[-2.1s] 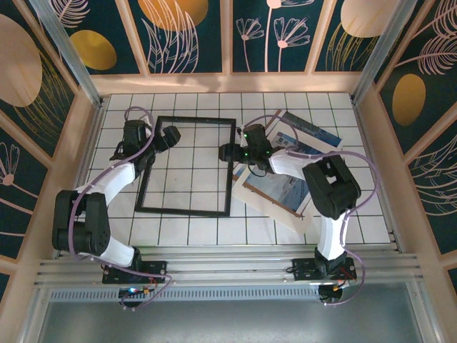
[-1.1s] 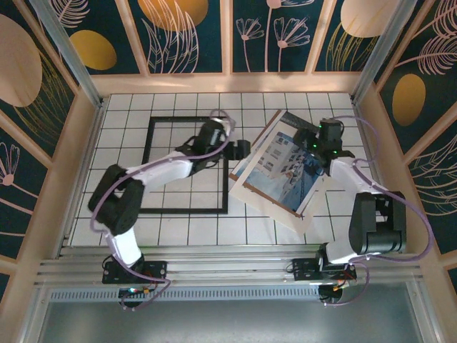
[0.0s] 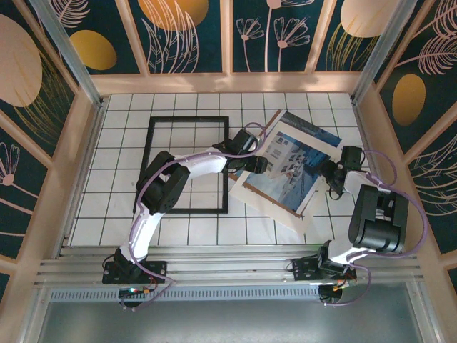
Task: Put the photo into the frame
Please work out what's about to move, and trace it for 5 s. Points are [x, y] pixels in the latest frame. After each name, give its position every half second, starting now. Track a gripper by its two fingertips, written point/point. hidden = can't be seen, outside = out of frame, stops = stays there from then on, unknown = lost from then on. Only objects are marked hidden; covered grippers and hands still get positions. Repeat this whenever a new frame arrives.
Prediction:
cream mat border: [287, 172] [287, 172] [287, 170] [287, 167] [286, 165] [289, 166] [291, 166] [292, 163] [293, 161] [287, 139] [214, 118]
robot's left gripper: [248, 161]/[263, 165] [248, 161]/[263, 165] [248, 161]/[263, 165] [248, 161]/[263, 165] [248, 161]/[263, 165] [248, 161]/[263, 165] [248, 161]/[263, 165] [251, 159]/[267, 164] [251, 157]/[267, 162] [206, 131]/[227, 132] [121, 123]/[146, 112]
robot's right gripper: [321, 171]/[334, 184] [319, 171]/[331, 183] [316, 168]/[326, 180] [315, 164]/[324, 177] [319, 158]/[323, 172] [322, 157]/[324, 172] [321, 165]/[323, 172] [324, 165]/[328, 172] [329, 163]/[329, 164] [310, 117]/[310, 117] [238, 96]/[238, 96]

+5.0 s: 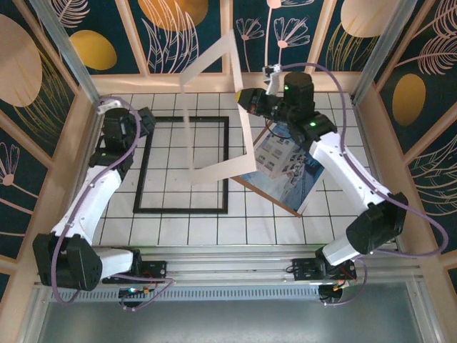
cream mat border: [214, 118] [207, 134] [201, 149] [196, 158] [193, 158] [182, 161] [180, 162] stops
robot's left gripper: [120, 123]/[145, 112] [105, 122]/[129, 108] [118, 125]/[141, 113] [122, 125]/[145, 114] [126, 127]/[148, 116] [130, 130]/[151, 120] [132, 130]/[153, 121] [134, 131]/[155, 122] [136, 132]/[157, 123] [138, 134]/[159, 125] [140, 136]/[160, 127]
robot's right gripper: [237, 96]/[237, 96] [221, 118]/[221, 119] [226, 139]/[226, 139] [230, 145]/[230, 145] [224, 143]/[224, 144] [211, 148]/[211, 148] [208, 148]/[212, 151] [208, 148]/[217, 153] [204, 148]/[215, 152] [207, 152]/[219, 155] [206, 154]/[219, 156]

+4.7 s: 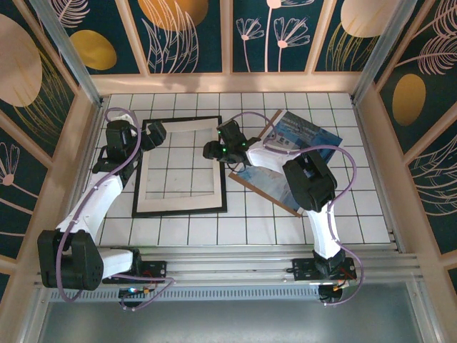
robot's left gripper: [139, 135]/[159, 127] [140, 137]/[160, 128] [155, 139]/[174, 132] [227, 148]/[245, 150] [247, 154]/[264, 159] stops
robot's right gripper: [207, 153]/[219, 155] [208, 155]/[221, 156] [224, 152]/[237, 154] [308, 148]/[324, 158] [323, 154]/[337, 166] [318, 163]/[331, 174] [318, 161]/[329, 172] [318, 158]/[326, 168] [318, 158]/[326, 167] [318, 159]/[325, 165] [323, 159]/[328, 163]

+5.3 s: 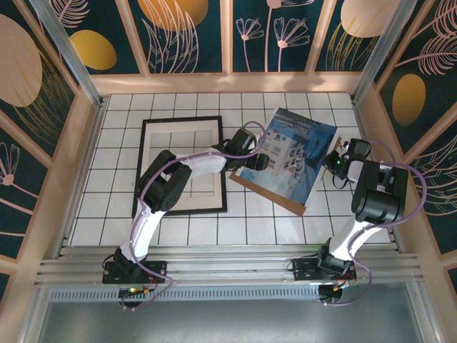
blue photo with white back: [288, 155] [288, 155] [282, 152] [276, 152] [275, 151] [275, 146] [283, 120] [243, 139] [216, 160] [202, 161] [193, 162]
robot's left gripper: [248, 156]/[265, 161] [247, 156]/[264, 162] [257, 146]/[277, 155] [279, 151]/[297, 164] [282, 161]/[292, 168] [286, 159]/[286, 159] [274, 131]/[274, 132] [203, 134]/[204, 134] [182, 163]/[182, 163] [166, 170]/[167, 170] [158, 170]/[159, 170]
robot's right gripper: [325, 161]/[327, 162] [326, 159]/[326, 160] [315, 147]/[315, 147] [302, 143]/[302, 143] [300, 140]/[300, 140] [300, 132]/[303, 137] [338, 76]/[350, 88] [326, 94]/[338, 106] [308, 109]/[319, 120] [280, 123]/[293, 131] [267, 132]/[281, 137]

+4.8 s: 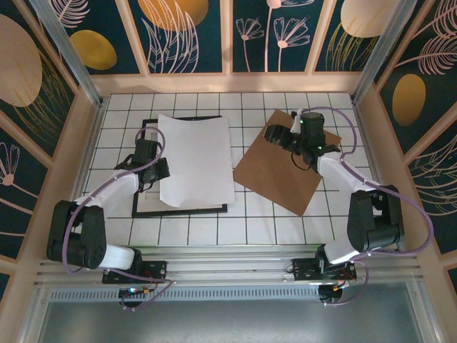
blue photo with white back: [196, 161] [190, 162] [184, 163] [184, 164] [184, 164] [184, 164] [183, 164] stops
robot's left gripper: [160, 169]/[161, 169] [155, 170]/[155, 170] [148, 170]/[149, 170] [149, 171]/[149, 171] [149, 171]/[149, 171] [148, 171]/[149, 171] [145, 171]/[152, 170] [134, 166]/[152, 163] [178, 146]/[196, 143] [239, 147]/[257, 149] [243, 151]/[259, 154]
robot's right gripper: [267, 132]/[281, 138] [266, 133]/[280, 138] [266, 134]/[280, 138] [266, 134]/[280, 139] [265, 135]/[280, 140] [265, 136]/[279, 141] [265, 136]/[279, 141] [262, 137]/[276, 141] [285, 138]/[303, 146] [310, 154]/[327, 167] [314, 158]/[330, 171]

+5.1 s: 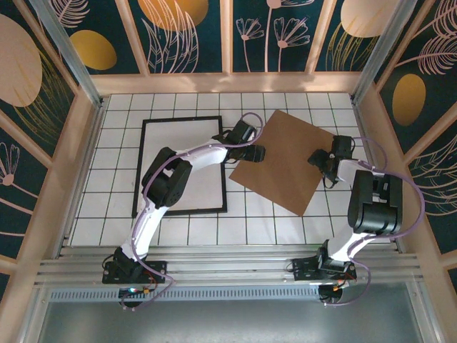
brown backing board: [287, 160] [287, 160] [284, 159] [283, 154] [283, 151] stops
robot's left gripper: [243, 151]/[260, 154] [243, 152]/[260, 155] [244, 152]/[260, 154] [243, 152]/[259, 154] [242, 156]/[258, 156] [243, 162]/[259, 160] stops
robot's right gripper: [314, 160]/[329, 172] [315, 160]/[328, 172] [312, 157]/[322, 168] [316, 147]/[324, 156] [318, 133]/[323, 142] [321, 123]/[323, 134] [324, 121]/[323, 133] [328, 125]/[325, 137] [323, 125]/[324, 135] [317, 124]/[321, 131] [321, 121]/[322, 131]

